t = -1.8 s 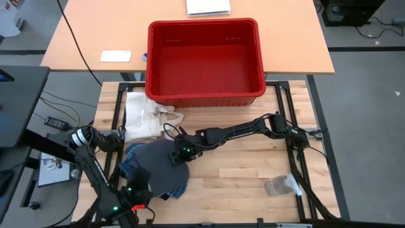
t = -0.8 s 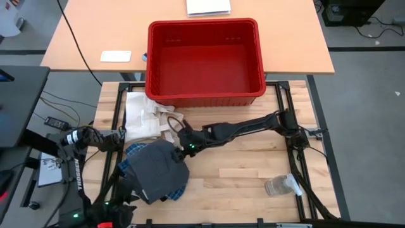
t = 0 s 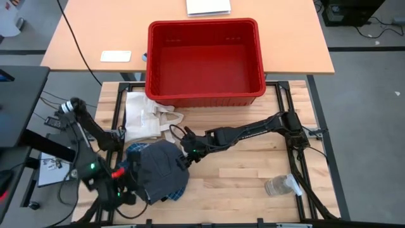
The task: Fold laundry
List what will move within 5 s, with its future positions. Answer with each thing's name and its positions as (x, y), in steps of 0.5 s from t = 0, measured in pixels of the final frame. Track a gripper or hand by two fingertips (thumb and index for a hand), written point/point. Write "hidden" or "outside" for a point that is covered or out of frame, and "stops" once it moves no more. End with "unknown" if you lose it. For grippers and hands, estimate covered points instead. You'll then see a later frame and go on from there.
dark gray garment: (158, 171) (157, 171) (157, 170) (165, 166) (174, 161) (175, 161) (170, 161) (170, 161) (171, 160) (170, 160) (167, 160)
blue plaid garment: (154, 172) (154, 172) (155, 172) (162, 168) (171, 163) stops
black garment: (151, 178) (151, 178) (151, 178) (158, 174) (166, 170) stops
robot's left gripper: (151, 172)/(151, 179) (149, 170)/(146, 176) (144, 160)/(142, 166) (151, 158)/(151, 164) (161, 157)/(162, 162) (161, 157)/(162, 162) (159, 157)/(160, 162) stops
robot's right gripper: (177, 166)/(185, 160) (180, 168)/(187, 163) (179, 169)/(186, 167) (188, 167)/(194, 163) (215, 152)/(221, 146) (203, 149)/(208, 146) (182, 153)/(188, 151) (186, 157)/(195, 155) (200, 167)/(206, 166) (181, 165)/(189, 165) (165, 164)/(173, 165)

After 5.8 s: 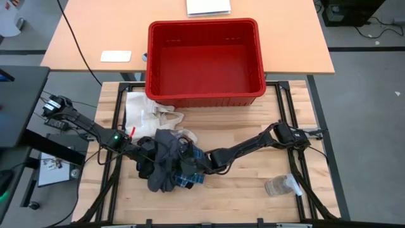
robot's left gripper: (158, 158)/(158, 163) (158, 159)/(158, 164) (157, 159)/(158, 164) (158, 160)/(159, 165) (158, 159)/(159, 164) (160, 158)/(161, 162) (160, 157)/(162, 163) (160, 153)/(159, 163) (148, 155)/(147, 164) (146, 137)/(146, 145) (140, 129)/(140, 137)
robot's right gripper: (159, 164)/(169, 164) (158, 169)/(167, 170) (165, 166)/(176, 166) (163, 155)/(174, 156) (166, 147)/(177, 150) (169, 144)/(179, 147) (173, 147)/(175, 147) (173, 150)/(175, 150) (173, 150)/(175, 150) (169, 152)/(171, 152) (167, 144)/(169, 144)

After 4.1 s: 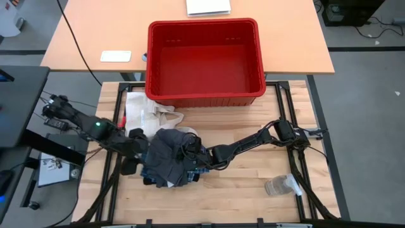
dark gray garment: (168, 158) (169, 158) (166, 151) (165, 136) (166, 111) (172, 81) (187, 55) (195, 53) (195, 59) (199, 65) (202, 69)
human hand: outside outside outside outside outside outside outside (225, 219)/(237, 211) (220, 208)/(230, 201) (217, 196)/(227, 192) (219, 193)/(230, 189)
robot's left gripper: (146, 153)/(145, 162) (144, 134)/(144, 142) (140, 129)/(140, 137) (140, 129)/(140, 137) (141, 128)/(141, 136) (143, 110)/(146, 117) (149, 104)/(153, 110) (156, 95)/(161, 100) (167, 99)/(171, 105) stops
robot's right gripper: (173, 150)/(175, 151) (169, 150)/(171, 151) (166, 141)/(168, 142) (166, 129)/(167, 129) (169, 102)/(169, 102) (175, 74)/(174, 75) (190, 46)/(190, 47) (204, 41)/(204, 42) (194, 51)/(194, 53) (198, 57)/(199, 59) (202, 59)/(206, 63)

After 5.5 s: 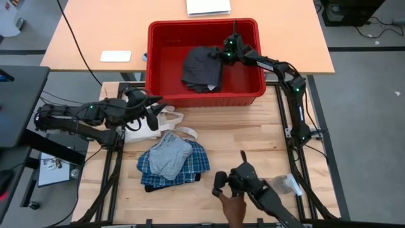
human hand: (219, 194)/(239, 192) (231, 210)/(251, 209) outside outside outside outside outside outside outside outside outside
robot's left gripper: (163, 97)/(167, 103) (158, 94)/(162, 100) (159, 124)/(159, 131) (150, 143)/(150, 150) (158, 159)/(157, 166) (157, 148)/(158, 155) (158, 151)/(159, 157) (161, 153)/(162, 159) stops
robot's right gripper: (207, 55)/(215, 60) (218, 51)/(229, 51) (200, 77)/(208, 77) (190, 117)/(198, 114) (184, 153)/(194, 153) (176, 161)/(185, 164) (174, 163)/(184, 166) (170, 151)/(180, 155) (172, 150)/(182, 154) (171, 152)/(180, 155) (176, 156)/(177, 156)

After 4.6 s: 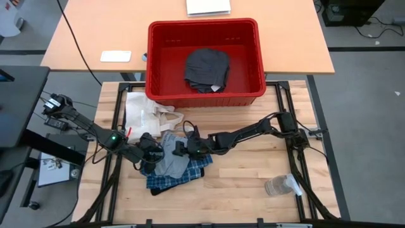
light gray garment: (172, 155) (171, 157) (168, 161) (168, 155) (175, 157) (177, 168) (177, 169) (178, 169) (178, 169) (178, 172) (176, 175)
blue plaid garment: (175, 165) (175, 167) (172, 172) (171, 172) (174, 171) (175, 176) stops
black garment: (173, 172) (173, 173) (173, 177) (172, 177) (173, 177) (173, 181) stops
robot's left gripper: (164, 151)/(165, 157) (163, 153)/(164, 159) (157, 147)/(158, 154) (155, 140)/(155, 147) (154, 137)/(154, 145) (155, 144)/(155, 151) stops
robot's right gripper: (172, 152)/(180, 155) (175, 157)/(177, 157) (171, 160)/(173, 160) (171, 150)/(173, 150) (177, 152)/(179, 152) (182, 169)/(184, 169) (184, 169)/(191, 167) (191, 153)/(199, 150) (185, 145)/(190, 141) (182, 162)/(186, 159) (177, 175)/(180, 170)

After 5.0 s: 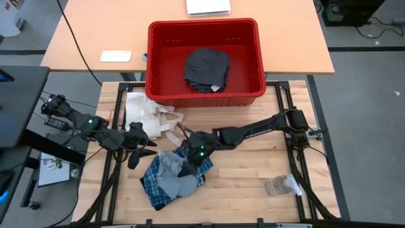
robot's left gripper: (157, 146)/(157, 153) (157, 147)/(156, 153) (156, 149)/(155, 156) (157, 152)/(156, 158) (161, 168)/(160, 176) (165, 169)/(166, 176) (163, 168)/(163, 176) (163, 168)/(162, 175) (168, 163)/(168, 171) (175, 154)/(176, 161) (164, 160)/(165, 167)
robot's right gripper: (177, 175)/(180, 170) (185, 164)/(192, 159) (197, 165)/(204, 160) (195, 169)/(202, 165) (176, 171)/(183, 169) (177, 167)/(185, 164) (180, 173)/(188, 170) (180, 170)/(189, 166) (177, 166)/(186, 162) (179, 161)/(185, 159) (183, 163)/(184, 162)

